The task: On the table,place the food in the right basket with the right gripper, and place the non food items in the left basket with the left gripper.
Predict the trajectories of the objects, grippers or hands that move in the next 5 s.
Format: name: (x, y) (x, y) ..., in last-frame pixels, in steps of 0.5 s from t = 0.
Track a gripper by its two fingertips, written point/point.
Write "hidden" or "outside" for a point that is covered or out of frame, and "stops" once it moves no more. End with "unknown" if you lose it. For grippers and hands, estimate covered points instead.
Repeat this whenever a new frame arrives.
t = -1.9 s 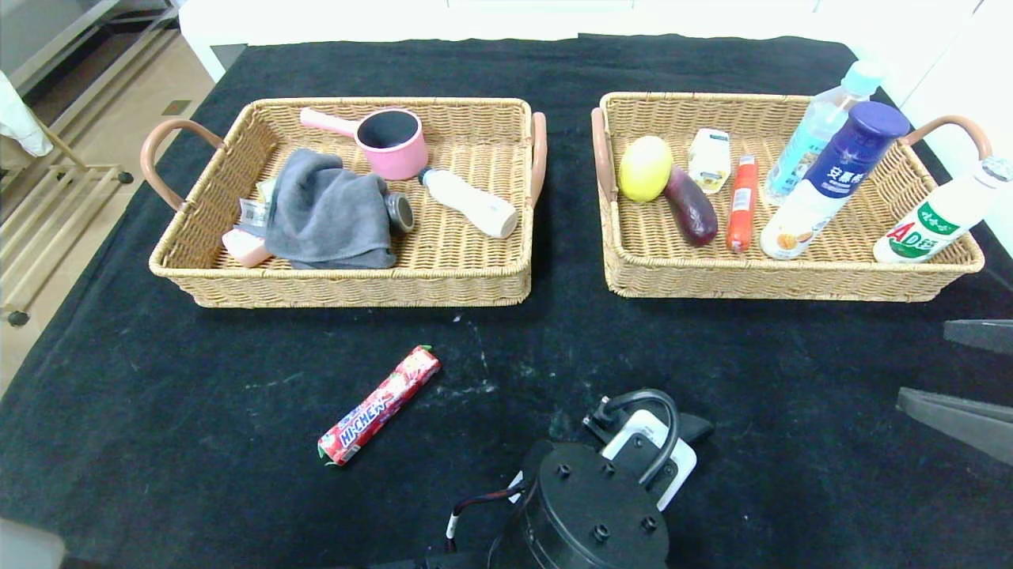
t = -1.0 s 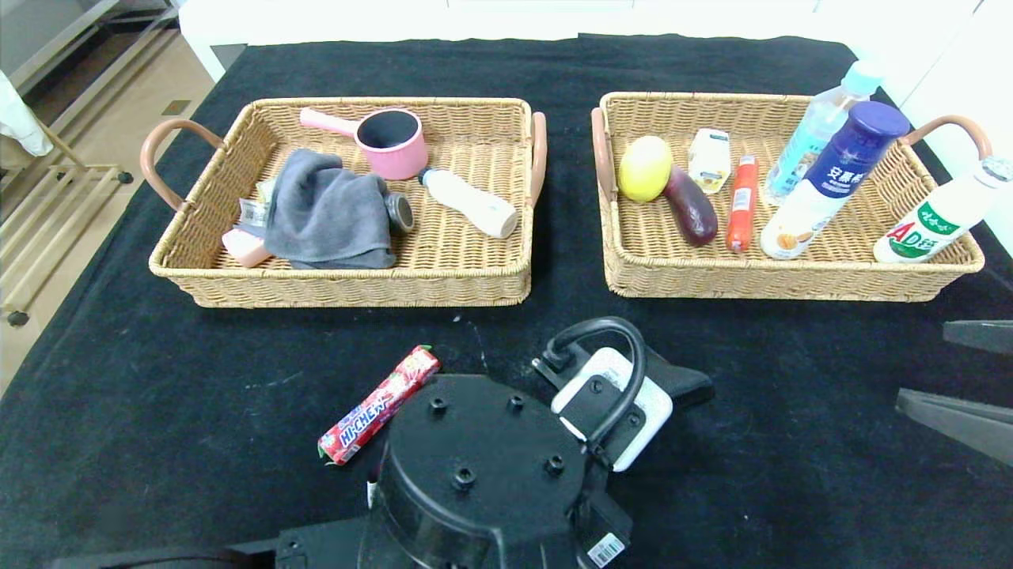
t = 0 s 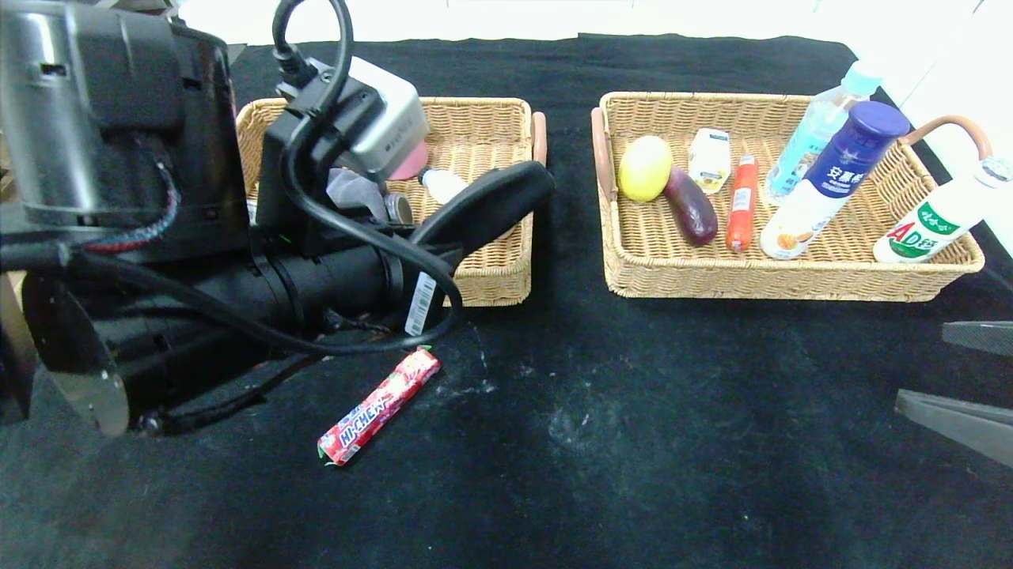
black oblong case: (467, 229) (393, 167) (353, 145) (343, 152) (347, 164) (351, 175) (353, 181) stops
robot's left gripper: (423, 230)/(451, 245) (353, 172)/(379, 182) (314, 152)/(337, 159) (304, 148)/(326, 154) (287, 144)/(344, 160) (279, 142)/(352, 163) (279, 149)/(360, 174) (280, 176)/(364, 208) (283, 240)/(362, 283) (302, 304)/(370, 364) (329, 349)/(391, 413)

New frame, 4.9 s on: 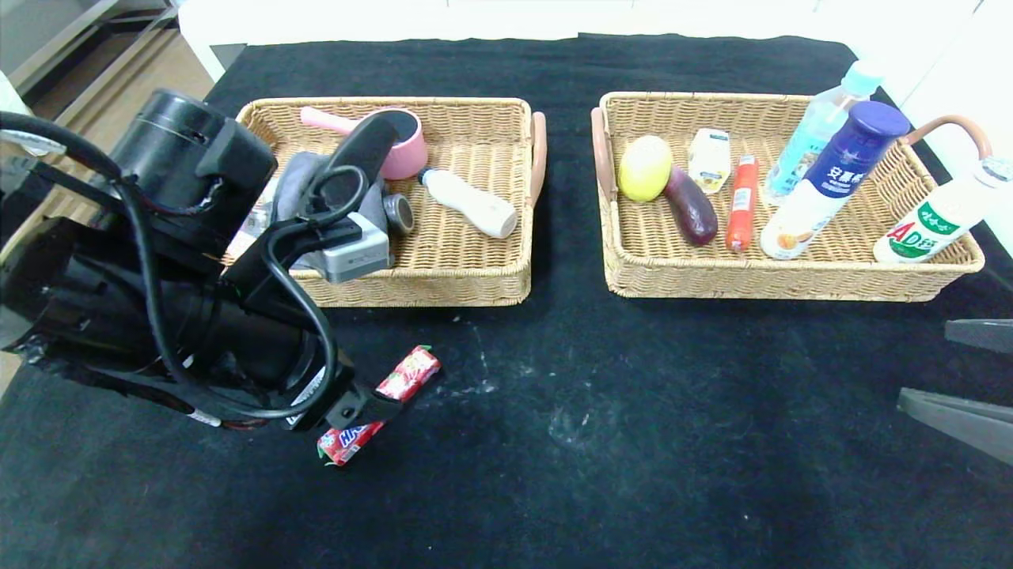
red Hi-Chew candy pack: (380, 405) (380, 405) (380, 405) (380, 405) (380, 406) (380, 406) (380, 407) (390, 408) (437, 407) (516, 395) (594, 381)
robot's left gripper: (326, 341)/(388, 405) (342, 363)/(402, 427) (353, 368)/(411, 430) (355, 371)/(413, 435) (363, 381)/(403, 425) (378, 398)/(387, 408) (379, 399)/(388, 409) (383, 400)/(393, 410) (426, 401)/(439, 409) (517, 379)/(533, 382) (582, 370)/(601, 370)

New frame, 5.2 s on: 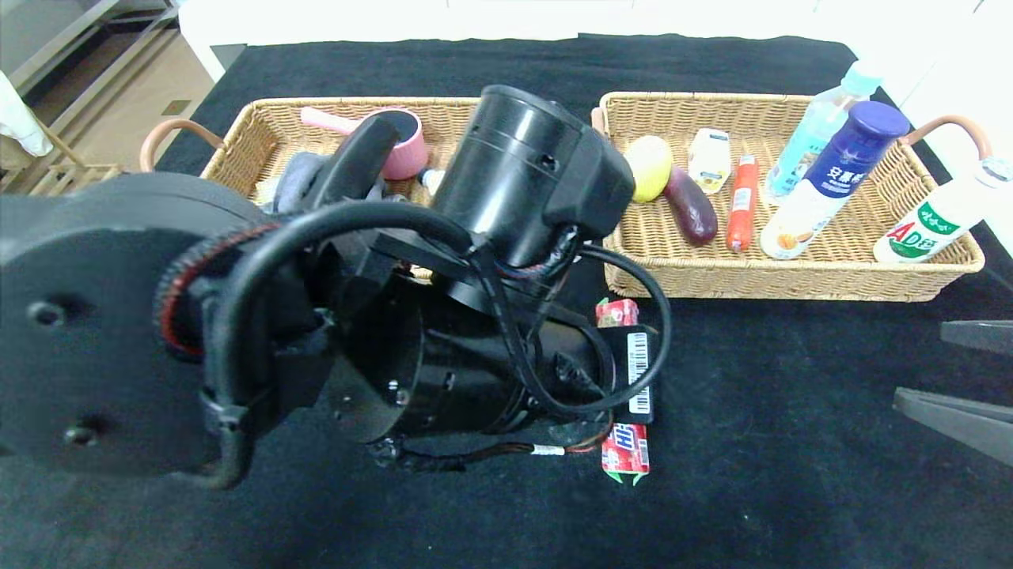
red Hi-Chew candy pack: (622, 390) (652, 415) (663, 429) (657, 432) (651, 435) stops
robot's left gripper: (613, 377)/(631, 377) (654, 410)/(672, 410) (650, 417)/(684, 418) (627, 416)/(709, 419) (614, 401)/(717, 407) (574, 355)/(689, 369) (495, 334)/(603, 363) (413, 311)/(493, 349) (342, 309)/(410, 346) (306, 327)/(377, 383) (298, 329)/(372, 386)
robot's right gripper: (906, 395)/(950, 331) (907, 392)/(952, 329) (907, 392)/(952, 329) (907, 392)/(952, 329) (906, 394)/(950, 331) (904, 397)/(948, 333) (904, 398)/(948, 334) (899, 398)/(943, 335) (892, 393)/(941, 334) (882, 385)/(935, 331) (873, 382)/(927, 330)

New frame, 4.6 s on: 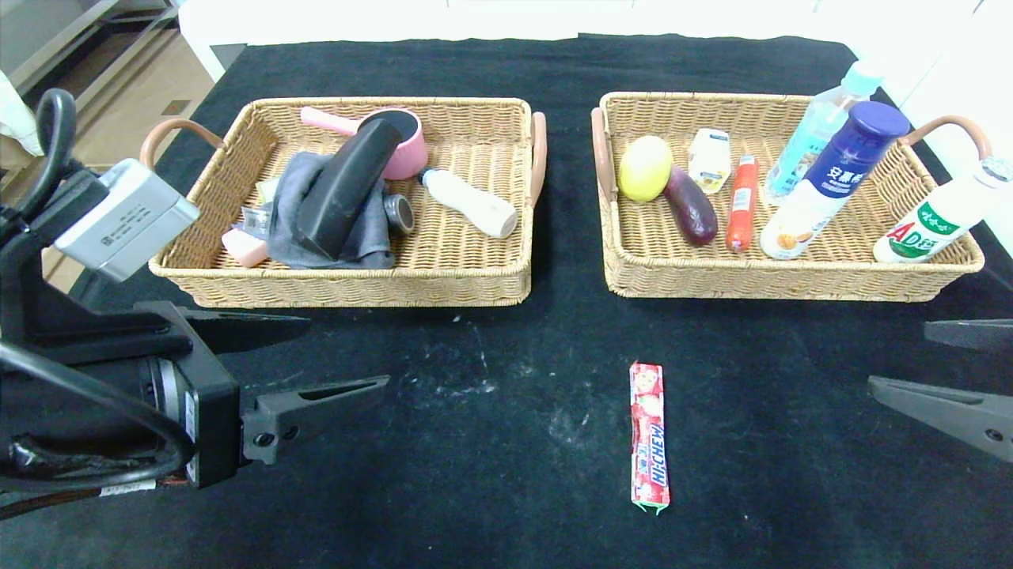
robot's left gripper: (303, 328)/(375, 385) (298, 329)/(372, 387) (296, 330)/(369, 390) (290, 327)/(363, 391) (291, 329)/(364, 393) (296, 333)/(368, 398) (298, 334)/(369, 399) (301, 337)/(372, 403) (307, 341)/(377, 409) stops
robot's right gripper: (879, 384)/(933, 331) (872, 377)/(927, 325) (868, 369)/(924, 319) (851, 358)/(925, 318) (780, 357)/(870, 322) (681, 398)/(773, 362) (634, 428)/(725, 394) (618, 437)/(707, 405) (616, 437)/(704, 405) (632, 433)/(686, 413) (653, 425)/(667, 420)

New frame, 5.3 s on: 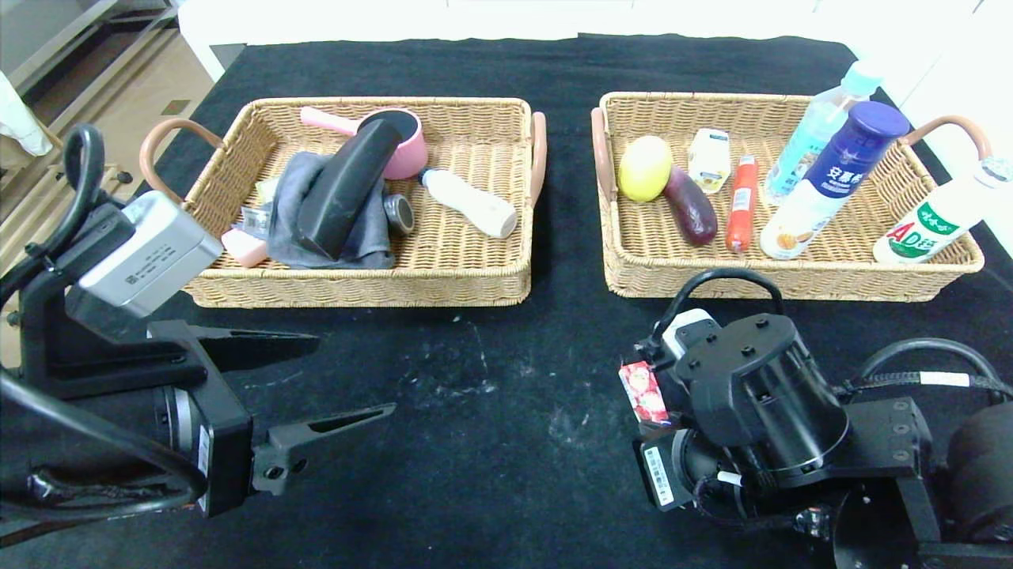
red Hi-Chew candy pack: (658, 431) (661, 426) (668, 389) (691, 277) (712, 187) (719, 138) (710, 126) (702, 134) (673, 179) (666, 191) (665, 193)
robot's right gripper: (653, 425)/(667, 420) (653, 424)/(667, 419) (658, 381)/(673, 377) (674, 278)/(691, 275) (703, 181)/(719, 179) (709, 125)/(724, 123) (703, 121)/(717, 119) (694, 129)/(707, 126) (677, 134)/(728, 125) (667, 136)/(737, 121) (683, 149)/(764, 128)

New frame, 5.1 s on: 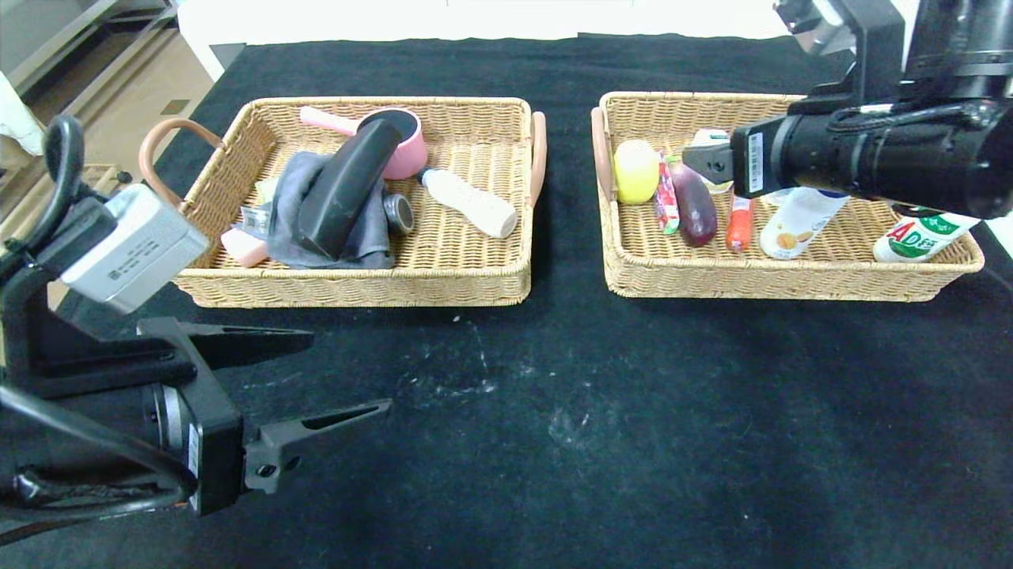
robot's left gripper: (307, 342)/(377, 409) (282, 324)/(355, 393) (169, 330)/(247, 404) outside/(26, 510) outside outside outside outside outside outside outside
robot's right gripper: (689, 153)/(772, 130) (777, 221)/(873, 185) (959, 293)/outside outside outside outside outside outside outside stops

